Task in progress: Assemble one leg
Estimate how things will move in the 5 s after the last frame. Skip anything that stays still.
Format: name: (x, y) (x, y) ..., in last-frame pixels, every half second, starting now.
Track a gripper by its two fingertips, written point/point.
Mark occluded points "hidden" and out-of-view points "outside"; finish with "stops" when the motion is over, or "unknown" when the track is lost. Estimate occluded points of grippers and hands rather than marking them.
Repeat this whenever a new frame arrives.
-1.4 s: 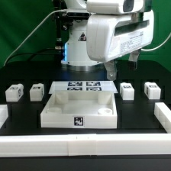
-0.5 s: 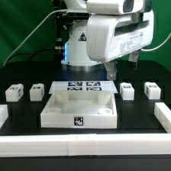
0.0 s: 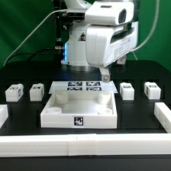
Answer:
white square tabletop: (80, 110) (80, 110) (80, 110) (80, 110) (80, 110) (80, 109) (81, 109) (93, 112) (105, 115) (113, 117) (118, 118)
gripper: (106, 81)/(115, 73) (93, 84)/(100, 75) (90, 86)/(93, 77) (88, 91)/(88, 82) (89, 101)/(89, 91) (88, 101)/(88, 94) (88, 98)/(88, 97) (88, 98)/(88, 97) (102, 101)/(101, 101) (111, 104)/(110, 103) (118, 106)/(118, 105)

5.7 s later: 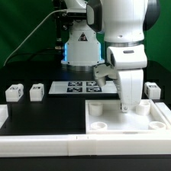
gripper: (124, 108)/(123, 107) (126, 113)/(122, 103) (123, 99)/(121, 90) (119, 91)/(121, 83) (115, 90)/(128, 83) (126, 87)/(148, 83) (148, 85)/(169, 81) (145, 84)/(167, 80) (143, 84)/(165, 81) (144, 87)/(165, 85) (143, 91)/(164, 90)

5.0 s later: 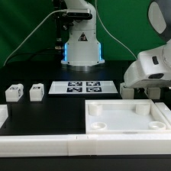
white table leg with tags: (153, 91) (153, 91) (153, 91) (151, 91) (151, 77) (150, 68) (155, 73) (151, 69) (149, 65) (150, 65) (155, 69)
gripper: (143, 91)/(164, 90) (142, 92)/(163, 91) (142, 93)/(162, 92) (148, 93)/(157, 92) (148, 78)/(158, 77) (147, 69)/(157, 69) (151, 73)/(162, 72) (146, 66)/(157, 64) (144, 58)/(156, 57) (144, 59)/(155, 58) (148, 59)/(161, 58)

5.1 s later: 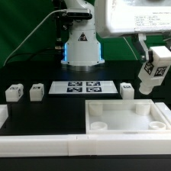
white table leg with tags: (156, 69) (154, 80) (145, 85) (151, 88) (150, 93) (153, 101) (156, 102) (162, 103) (162, 107) (161, 108) (160, 108)
gripper: (150, 62)/(164, 60) (149, 71)/(162, 70) (140, 73)/(154, 73) (143, 80)/(158, 78) (141, 79)/(157, 78) (145, 93)/(159, 91) (146, 93)/(160, 91) (157, 94)/(169, 92) (155, 99)/(168, 97) (155, 101)/(168, 99) (146, 103)/outside

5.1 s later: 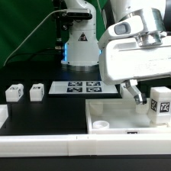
gripper: (145, 103)/outside (143, 89)/outside (148, 90)/outside (148, 88)/outside (148, 98)/outside (148, 101)/outside (154, 99)/(168, 94) (155, 97)/outside (157, 95)/outside (155, 94)/outside (145, 95)/outside

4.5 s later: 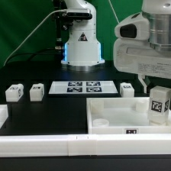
gripper: (155, 94)/outside (145, 95)/outside (149, 100)/outside (150, 101)/outside (153, 102)/outside (151, 102)/outside (156, 98)/(166, 92) (155, 98)/(168, 93) (155, 96)/(169, 95) (156, 95)/outside (162, 93)/outside

